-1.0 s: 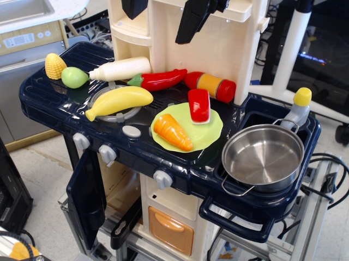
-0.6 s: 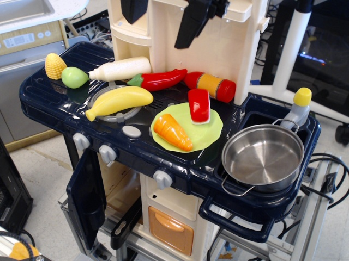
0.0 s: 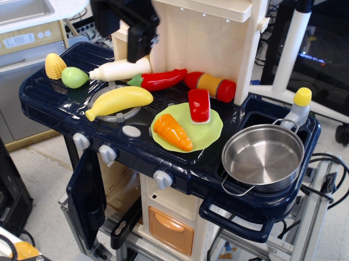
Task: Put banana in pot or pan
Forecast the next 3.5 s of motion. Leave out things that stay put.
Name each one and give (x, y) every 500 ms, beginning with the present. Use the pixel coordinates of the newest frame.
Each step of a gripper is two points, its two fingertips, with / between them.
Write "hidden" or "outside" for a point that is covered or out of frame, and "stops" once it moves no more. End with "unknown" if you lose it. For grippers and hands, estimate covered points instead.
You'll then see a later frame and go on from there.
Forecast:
yellow toy banana: (119, 101) (119, 101) (119, 101) (120, 100) (127, 92) (142, 73) (215, 76) (262, 105)
black robot gripper: (105, 37)/(133, 62) (101, 66)/(122, 88) (105, 85)/(125, 105) (107, 96)/(125, 113) (114, 95)/(133, 111) (129, 76)/(153, 91) (198, 80)/(226, 96) (243, 113)/(274, 125)

